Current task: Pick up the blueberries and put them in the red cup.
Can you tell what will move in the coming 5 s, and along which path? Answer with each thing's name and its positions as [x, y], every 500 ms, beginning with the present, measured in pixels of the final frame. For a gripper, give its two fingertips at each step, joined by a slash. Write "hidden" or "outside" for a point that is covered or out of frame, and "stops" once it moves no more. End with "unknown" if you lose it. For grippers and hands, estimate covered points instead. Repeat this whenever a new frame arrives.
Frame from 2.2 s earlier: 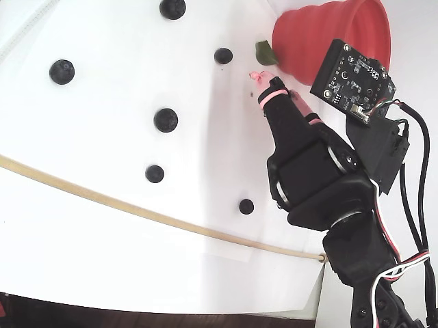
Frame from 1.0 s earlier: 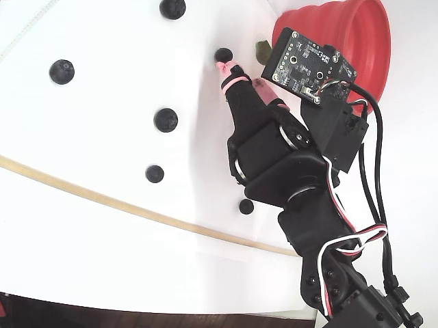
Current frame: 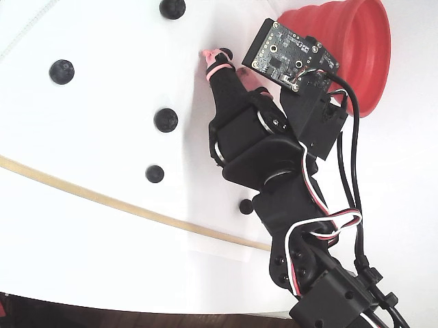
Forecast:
black gripper with pink tips: [209, 54]/[240, 70] [205, 45]/[236, 61] [202, 41]/[234, 57] [206, 43]/[229, 55] [207, 48]/[224, 58] [206, 57]/[224, 66] [215, 59]/[235, 69] [242, 64]/[262, 73] [276, 69]/[293, 79] [304, 75]/[318, 86] [328, 83]/[339, 93]

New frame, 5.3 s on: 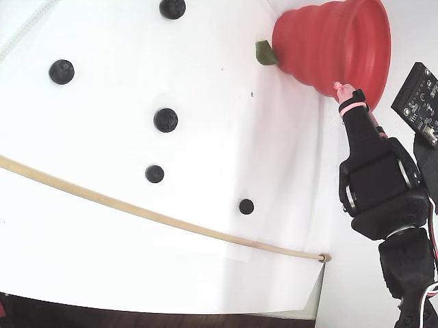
black gripper with pink tips: [342, 88]/[352, 98] [359, 95]/[368, 105] [381, 96]/[388, 106] [379, 92]/[386, 103] [376, 93]/[385, 108] [378, 115]/[386, 129] [370, 141]/[379, 152] [352, 163]/[364, 173] [339, 182]/[353, 191] [328, 192]/[343, 200] [324, 199]/[339, 206]

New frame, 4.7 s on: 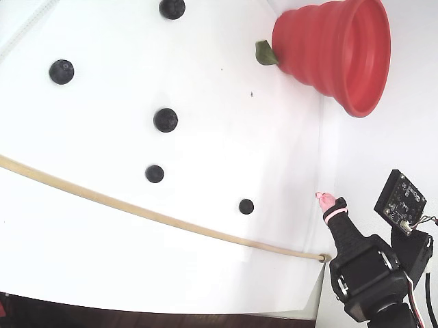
black gripper with pink tips: [323, 197]/[338, 204] [314, 202]/[330, 209] [289, 208]/[306, 215] [266, 211]/[284, 218] [256, 207]/[274, 215] [247, 202]/[265, 210] [244, 199]/[261, 207] [243, 194]/[261, 203] [242, 191]/[260, 200] [237, 192]/[254, 200] [236, 193]/[251, 200]

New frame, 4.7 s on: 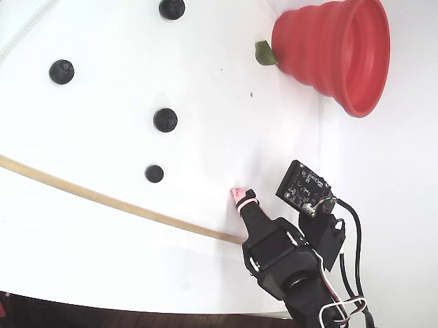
black gripper with pink tips: [235, 192]/[253, 200] [237, 193]/[250, 200] [239, 196]/[250, 202] [251, 196]/[262, 201] [275, 188]/[286, 194] [289, 180]/[300, 187] [303, 178]/[313, 184] [309, 171]/[319, 178] [329, 155]/[338, 162] [354, 135]/[362, 143] [367, 117]/[374, 126]

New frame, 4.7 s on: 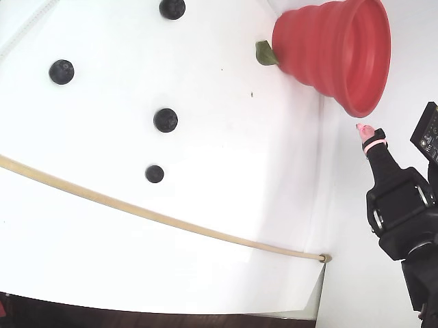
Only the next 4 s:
black gripper with pink tips: [363, 128]/[371, 137] [369, 110]/[376, 119] [374, 92]/[381, 102] [371, 85]/[379, 97] [366, 81]/[376, 96] [376, 87]/[384, 102] [370, 99]/[379, 114] [360, 109]/[372, 125] [326, 121]/[344, 136]

